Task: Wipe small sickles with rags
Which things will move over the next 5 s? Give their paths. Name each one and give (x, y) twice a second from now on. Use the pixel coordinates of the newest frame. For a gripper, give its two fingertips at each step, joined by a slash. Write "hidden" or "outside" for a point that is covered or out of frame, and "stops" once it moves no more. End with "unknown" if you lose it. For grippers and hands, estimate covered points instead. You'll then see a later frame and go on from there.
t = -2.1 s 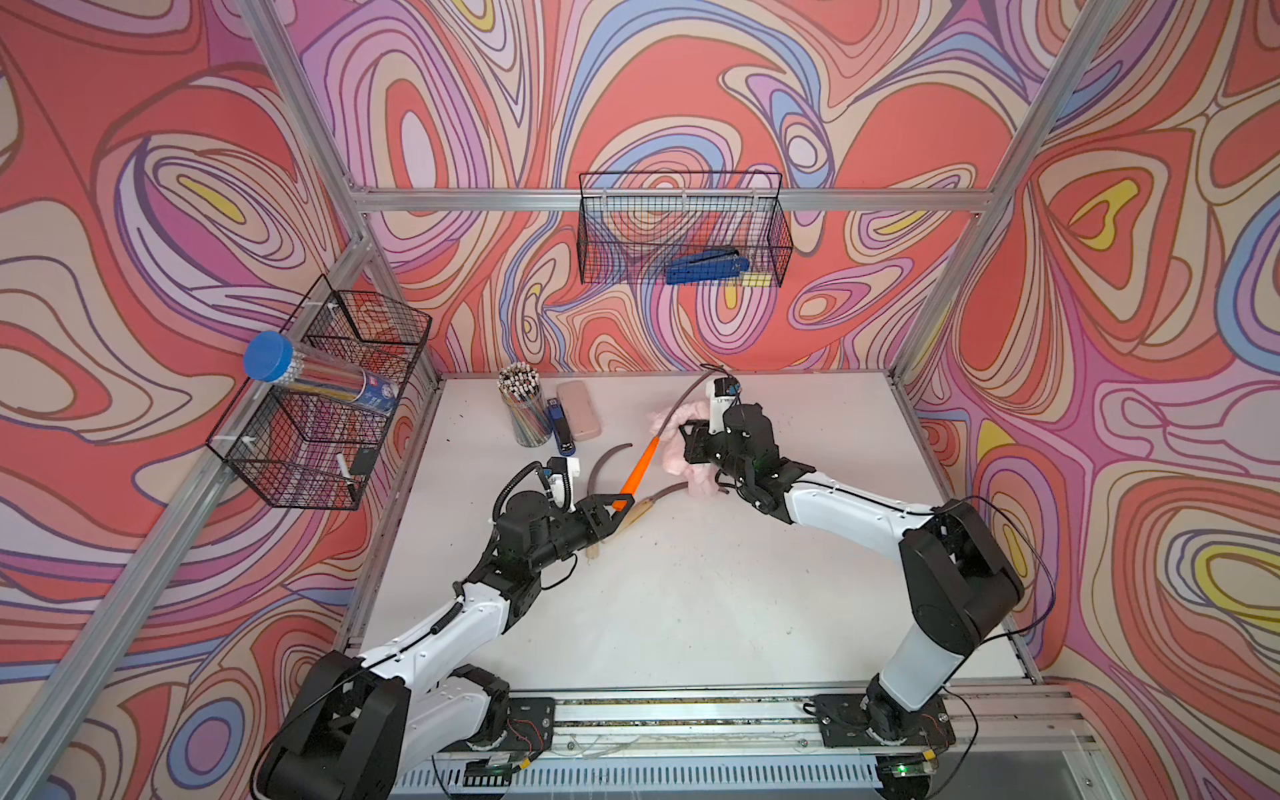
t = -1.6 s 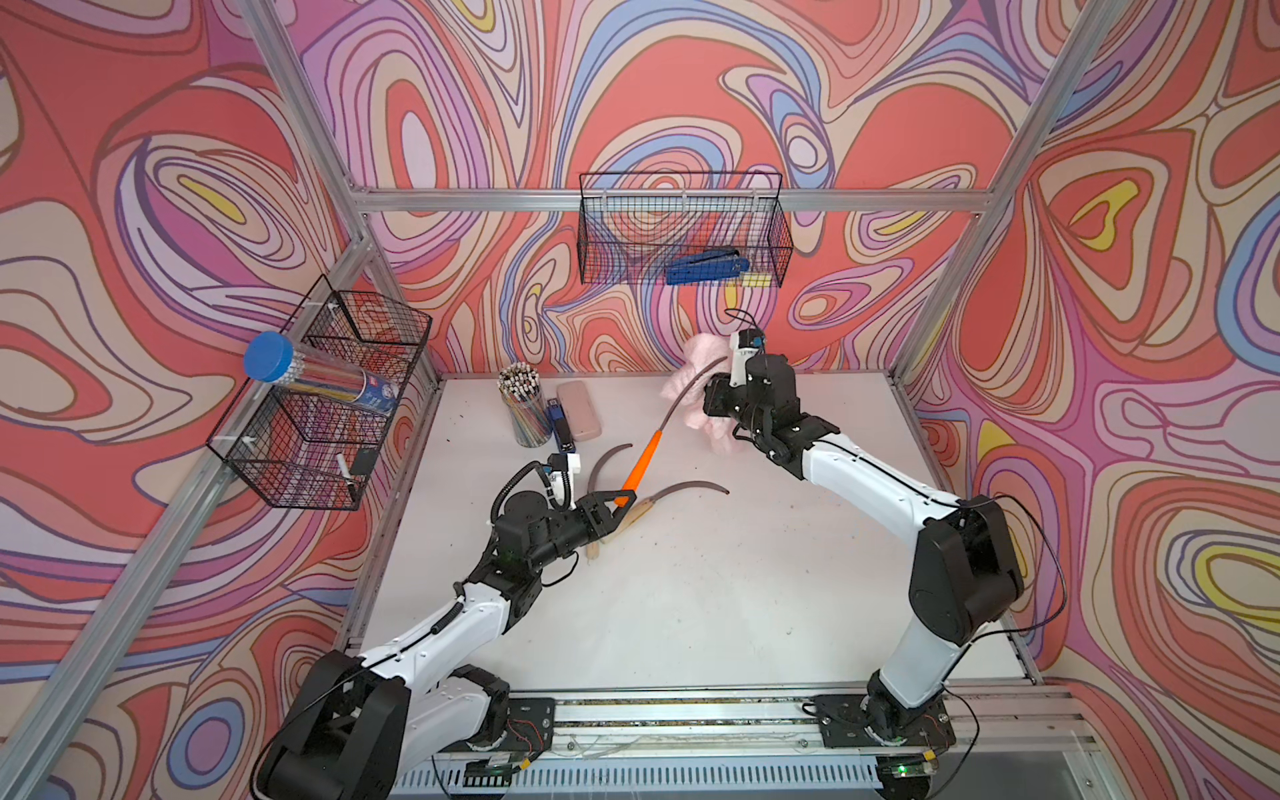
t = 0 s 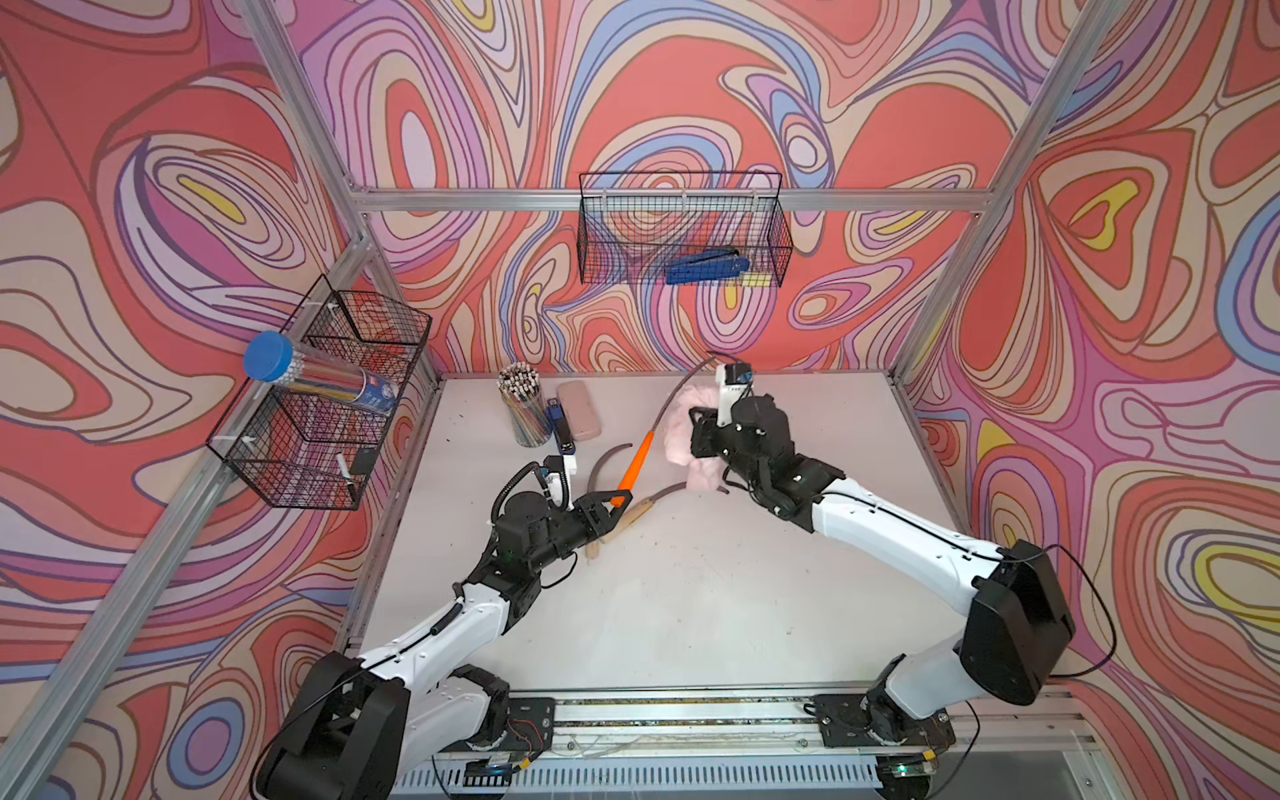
pink rag: (696, 438) (806, 386) (754, 382) (740, 392) (718, 407) (704, 413) (704, 406) (676, 438) (672, 448) stops
robot's right gripper: (692, 410)/(697, 410) (805, 376)/(810, 378) (752, 362)/(756, 363) (720, 371)/(724, 372) (737, 372)/(741, 373) (685, 397)/(689, 397) (696, 382)/(701, 382) (661, 417)/(665, 417) (655, 431)/(659, 430) (700, 383)/(704, 383) (671, 422)/(675, 421)

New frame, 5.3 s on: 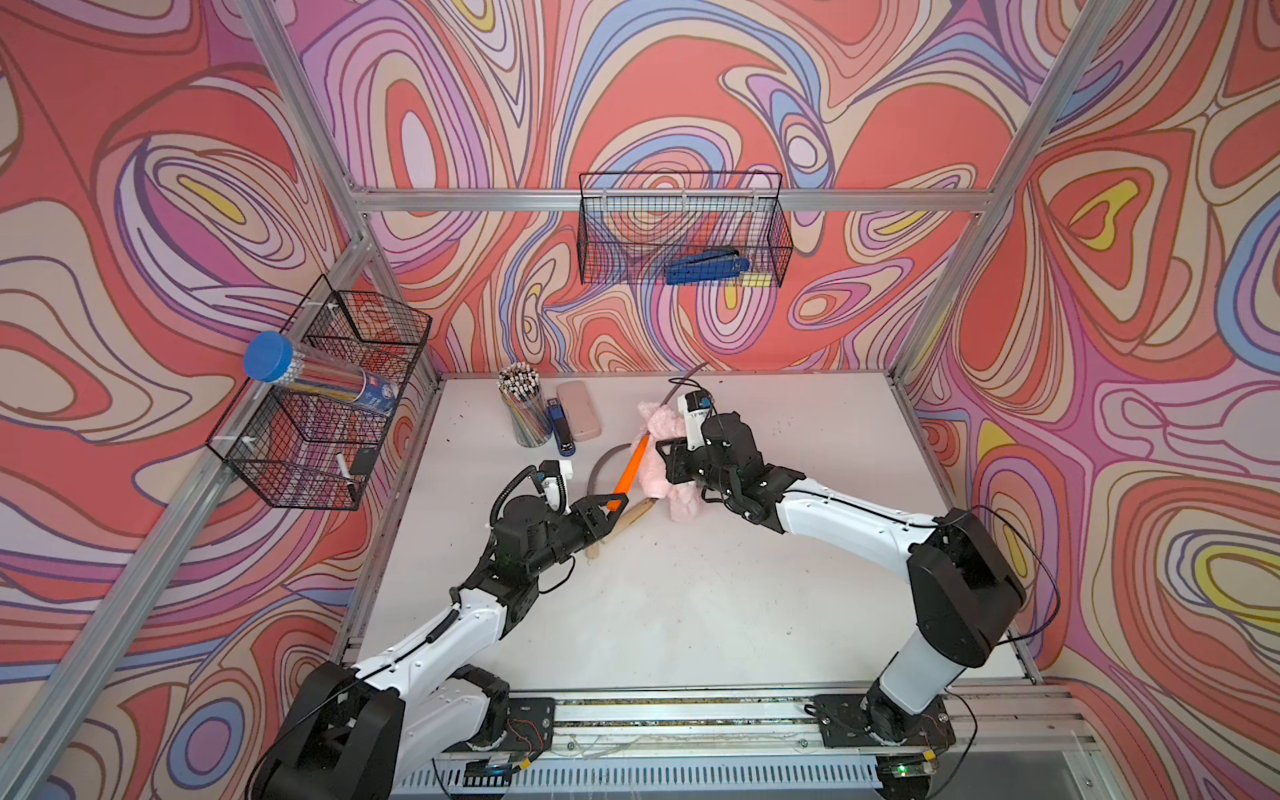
orange-handled sickle: (638, 452) (642, 450) (640, 448) (636, 452) (640, 454) (661, 474) (684, 495) (702, 516) (713, 537) (720, 550) (718, 552)
pink rag: (672, 458) (708, 408) (694, 408) (666, 456) (736, 406) (781, 454) (828, 505) (855, 536) (852, 535) (850, 534) (860, 522)
robot's left gripper: (620, 503)/(626, 499) (621, 503)/(627, 499) (620, 501)/(626, 497) (618, 503)/(624, 499) (619, 505)/(625, 501) (587, 508)/(596, 503) (645, 548)/(658, 548) (671, 575)/(685, 579) (687, 585)/(701, 589) (686, 584)/(700, 588) (662, 569)/(712, 583)
robot's right gripper: (658, 444)/(662, 443) (697, 389)/(702, 389) (685, 395)/(689, 395) (656, 438)/(661, 437) (732, 385)/(736, 386) (799, 402)/(803, 403) (861, 459)/(864, 462) (872, 503)/(875, 506) (862, 492)/(869, 499) (854, 477)/(889, 510) (881, 434)/(918, 469)

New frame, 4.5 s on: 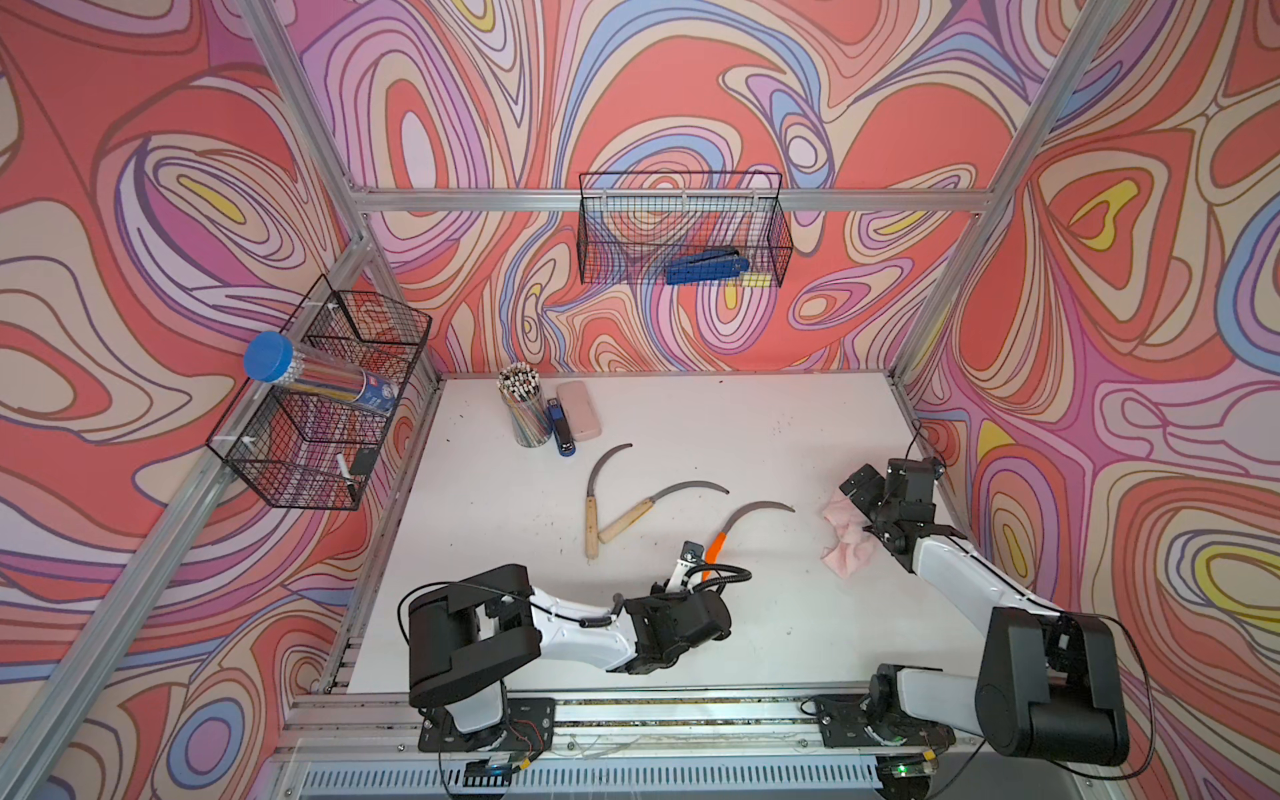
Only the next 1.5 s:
robot's left gripper: (686, 584)/(700, 588) (662, 569)/(712, 583) (544, 471)/(602, 463) (464, 519)/(516, 507)
robot's right gripper: (854, 477)/(889, 510) (881, 434)/(918, 469) (833, 430)/(872, 446) (820, 448)/(866, 456)

